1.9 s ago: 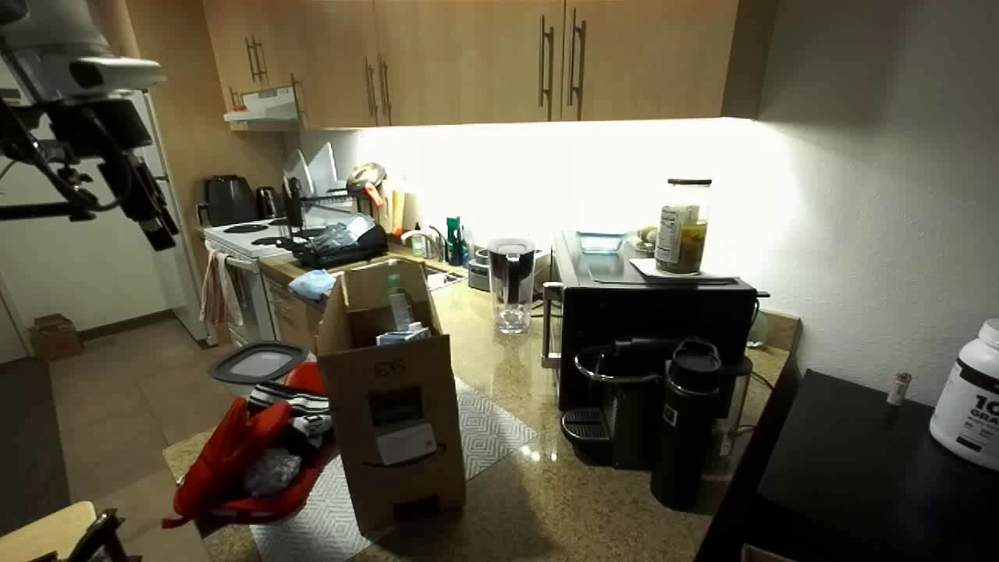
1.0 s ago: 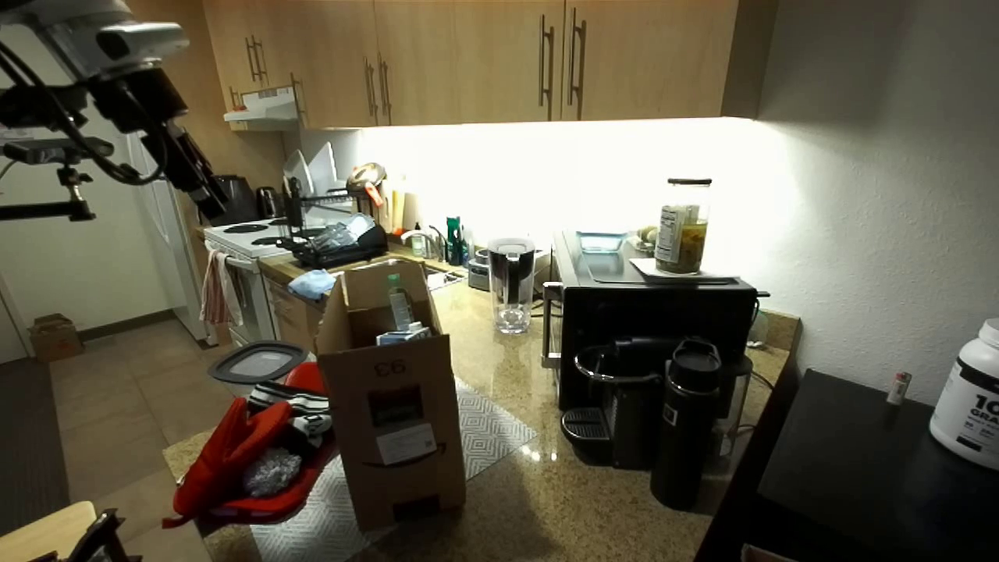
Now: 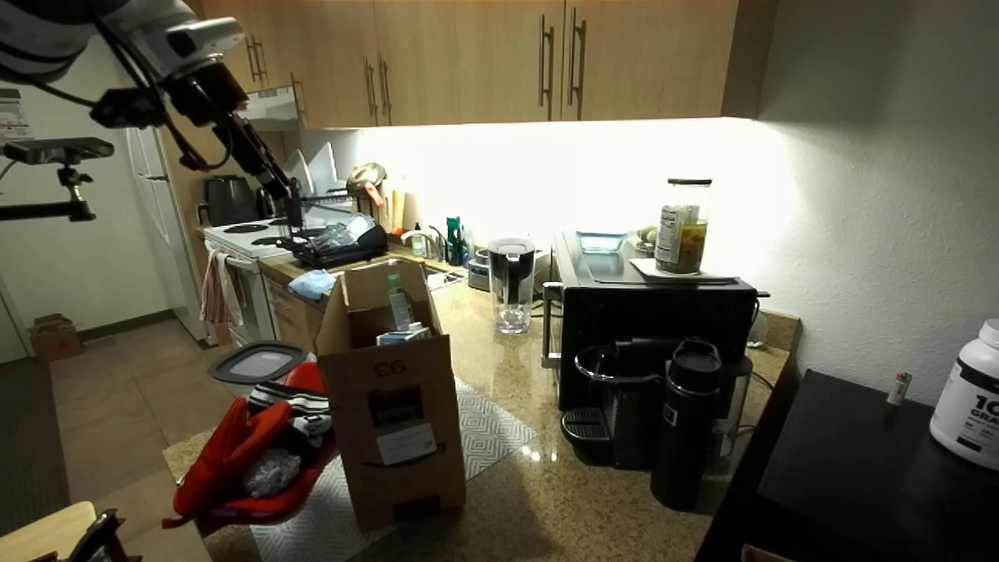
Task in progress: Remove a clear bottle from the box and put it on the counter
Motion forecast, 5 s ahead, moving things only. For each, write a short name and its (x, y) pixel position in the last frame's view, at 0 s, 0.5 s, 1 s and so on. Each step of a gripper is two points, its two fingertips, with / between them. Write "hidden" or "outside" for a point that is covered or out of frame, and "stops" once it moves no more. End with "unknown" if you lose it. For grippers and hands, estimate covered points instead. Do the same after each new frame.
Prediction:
gripper: (282, 197)/(285, 188) (325, 204)/(324, 196) (368, 217)/(359, 211) (383, 238)/(368, 232) (400, 247)/(381, 241) (413, 259)/(394, 254) (410, 258)/(390, 253) (413, 263)/(394, 257) (404, 270)/(388, 263) (402, 264)/(375, 262) (406, 265)/(373, 267)

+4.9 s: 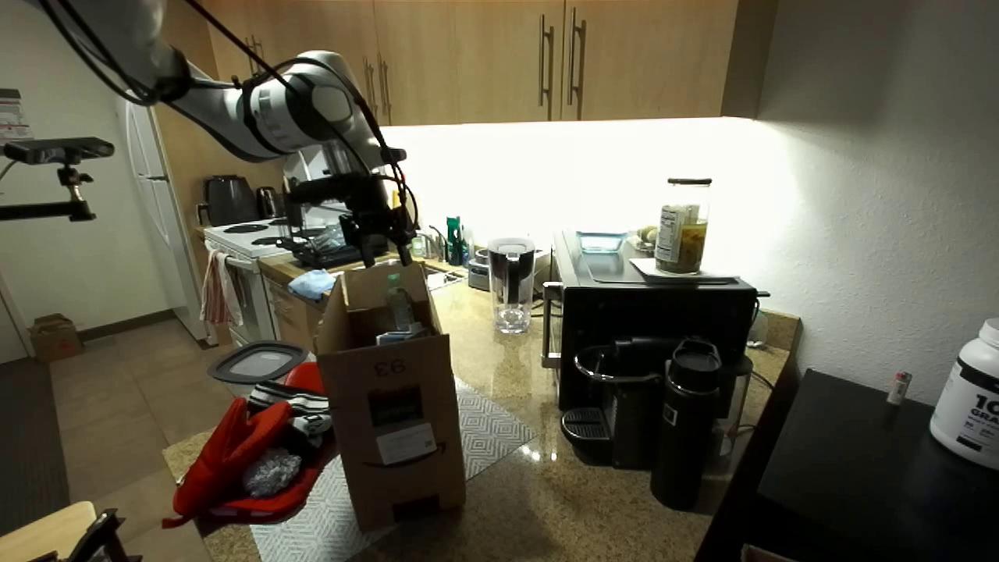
gripper: (407, 265)/(373, 267) (406, 265)/(372, 267) (409, 273)/(373, 275) (419, 282)/(377, 286) (424, 284)/(379, 289) (418, 279)/(373, 285) stops

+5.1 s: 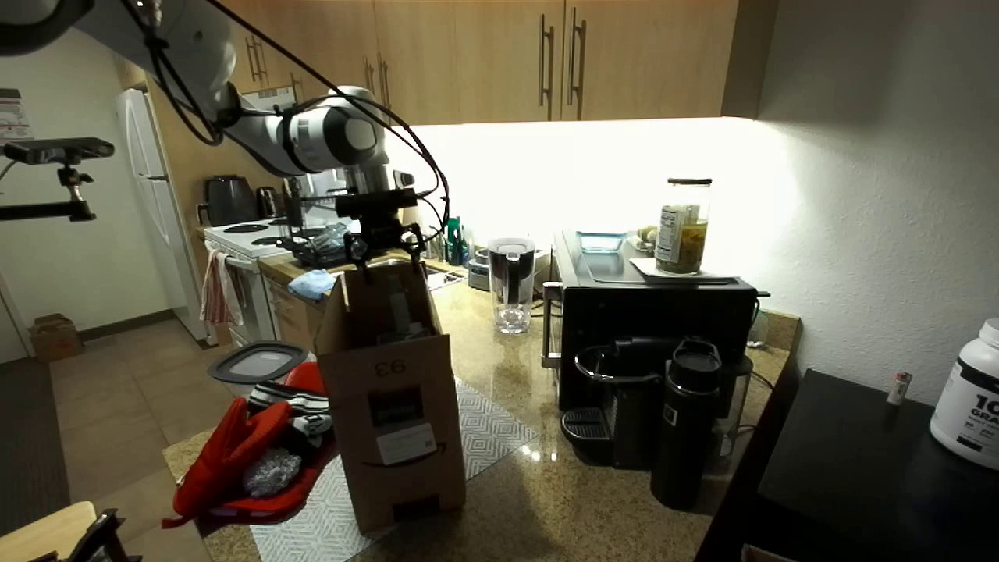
clear bottle with green cap: (400, 309) (400, 309) (398, 309) (398, 309) (398, 294) (397, 264) (393, 248) (389, 232) (397, 225) (417, 232) (437, 252)
gripper: (414, 275)/(371, 283) (413, 279)/(374, 286) (403, 285)/(385, 288) (401, 286)/(389, 288) (403, 278)/(391, 280) (401, 247)/(389, 249) (394, 217)/(381, 220) (389, 207)/(376, 209) (403, 205)/(390, 207) (426, 210)/(414, 211) (448, 225)/(435, 226)

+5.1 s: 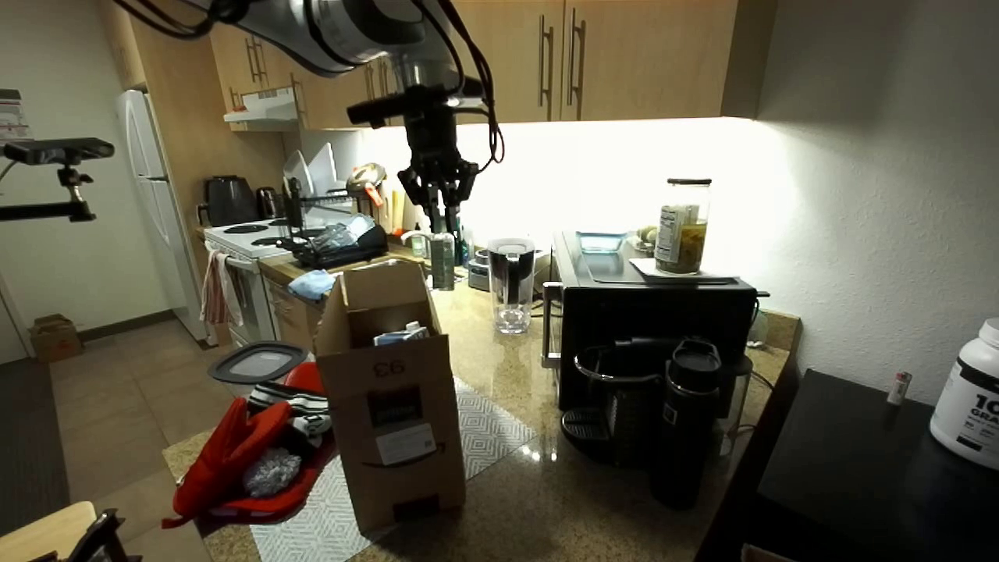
clear bottle with green cap: (442, 258) (447, 274) (456, 287) (466, 300) (467, 346) (454, 418) (448, 484) (446, 533) (442, 557) hidden hidden
gripper: (452, 231)/(439, 232) (460, 247)/(447, 248) (465, 259)/(452, 258) (482, 266)/(469, 265) (484, 311)/(471, 308) (471, 387)/(459, 382) (466, 448)/(455, 439) (465, 496)/(456, 485) (463, 535)/(455, 522) outside outside

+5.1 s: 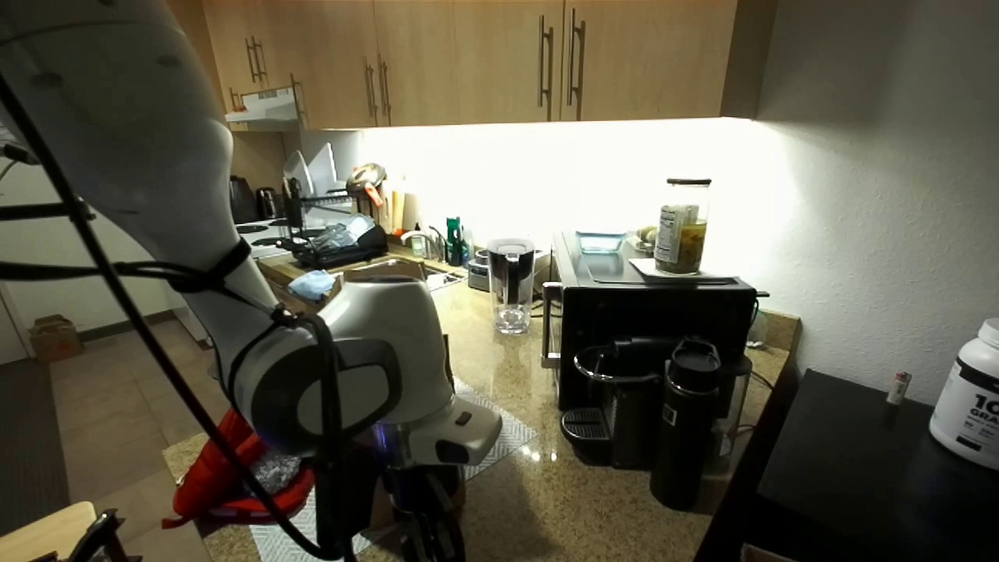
tall open cardboard box: (392, 398) (392, 398) (392, 398) (390, 396) (386, 391) (382, 387) (376, 382) (370, 379) stops
gripper: outside outside outside/(449, 550) (439, 550)/(432, 522) (443, 550)/(428, 497) (410, 504)/(391, 459) (376, 425)/(349, 397) (358, 374)/(321, 357) (359, 318)/(313, 312) (355, 279)/(308, 278) (359, 278)/(319, 276)

